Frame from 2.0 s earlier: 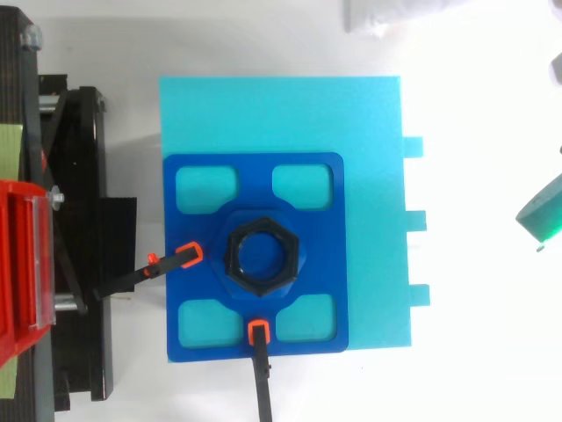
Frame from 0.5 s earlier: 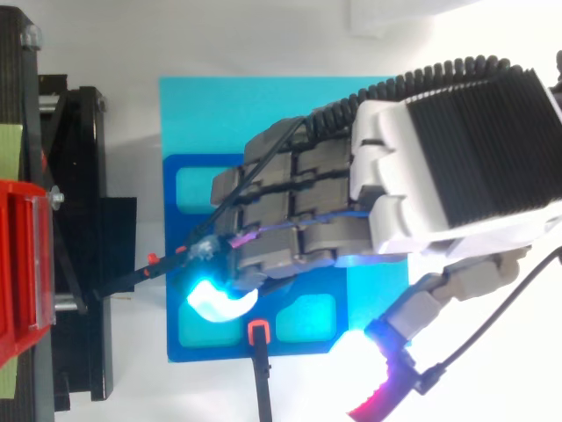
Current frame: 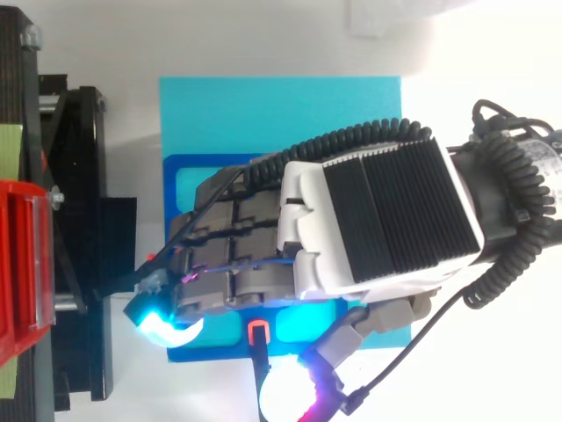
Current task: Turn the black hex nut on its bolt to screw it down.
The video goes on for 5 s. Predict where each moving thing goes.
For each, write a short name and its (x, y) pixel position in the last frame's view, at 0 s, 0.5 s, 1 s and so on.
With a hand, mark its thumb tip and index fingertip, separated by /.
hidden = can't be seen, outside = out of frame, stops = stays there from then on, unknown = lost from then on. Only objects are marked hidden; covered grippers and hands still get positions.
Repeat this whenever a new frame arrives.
five-fingered robot hand: (281, 410)/(165, 331) (266, 403)/(167, 332) (269, 392)/(186, 327) (278, 369)/(209, 306) (284, 339)/(215, 283) (304, 295)/(231, 233) (323, 251)/(248, 183) (314, 276)/(205, 195) (287, 366)/(189, 297) (292, 383)/(207, 315) (296, 390)/(220, 322)

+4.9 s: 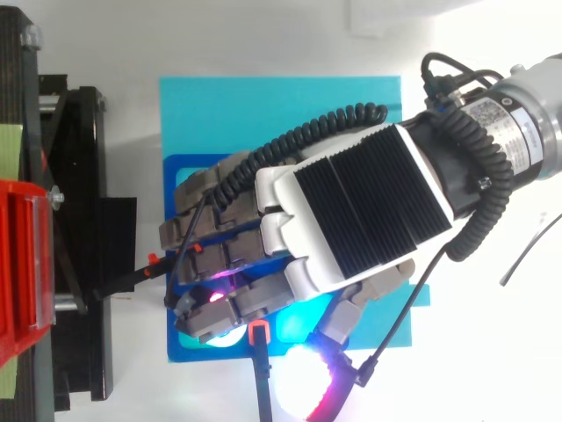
five-fingered robot hand: (297, 397)/(221, 329) (295, 358)/(216, 295) (311, 292)/(231, 233) (323, 259)/(237, 200) (307, 307)/(212, 246) (287, 359)/(192, 298) (277, 385)/(184, 323) (283, 370)/(195, 310) (293, 342)/(209, 283) (321, 266)/(234, 213) (335, 244)/(237, 195)

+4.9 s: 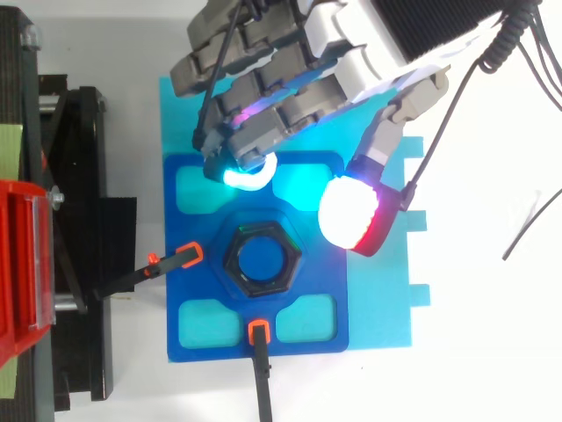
five-fingered robot hand: (342, 227)/(249, 178) (307, 315)/(190, 266) (301, 349)/(192, 300) (299, 362)/(202, 309) (302, 341)/(212, 291) (311, 309)/(219, 262) (324, 277)/(230, 232) (335, 266)/(237, 218) (313, 321)/(203, 272) (298, 358)/(190, 308) (298, 354)/(207, 308)

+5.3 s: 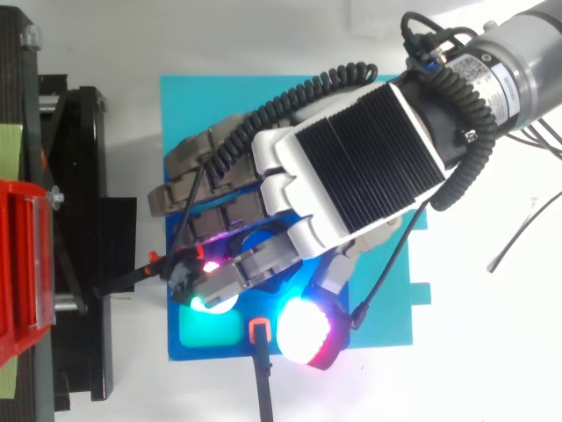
five-fingered robot hand: (299, 340)/(215, 299) (303, 309)/(215, 266) (311, 285)/(221, 240) (305, 282)/(200, 239) (302, 298)/(182, 258) (306, 319)/(181, 281) (311, 314)/(190, 279) (308, 302)/(200, 269) (308, 293)/(205, 264) (309, 288)/(207, 259) (309, 289)/(204, 256)

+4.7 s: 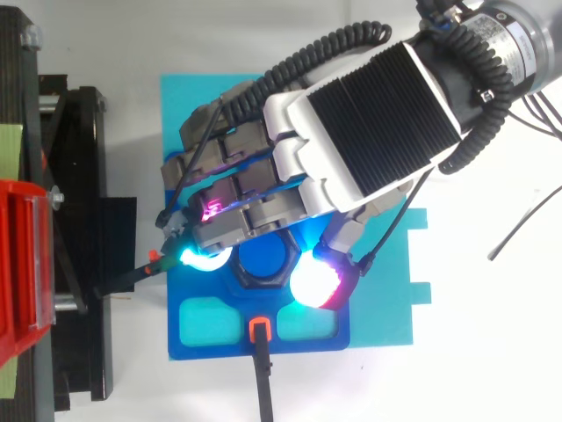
five-fingered robot hand: (309, 287)/(207, 258) (309, 291)/(202, 254) (308, 299)/(198, 255) (310, 324)/(200, 271) (311, 341)/(203, 286) (308, 324)/(209, 288) (299, 312)/(204, 285) (307, 337)/(175, 291) (357, 331)/(194, 296) (459, 274)/(313, 243) (560, 255)/(413, 220)

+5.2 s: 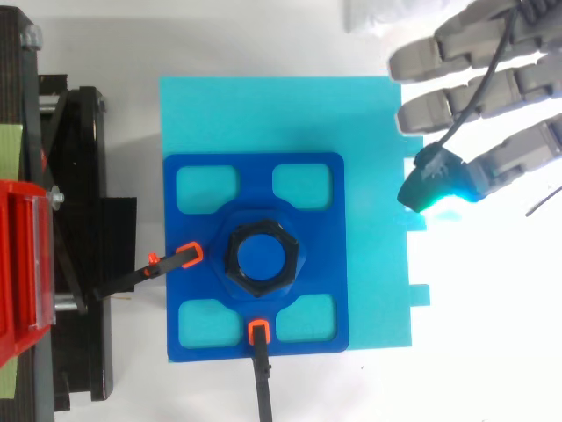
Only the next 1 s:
five-fingered robot hand: (560, 246)/(428, 210) (540, 259)/(386, 192) (544, 264)/(395, 206)

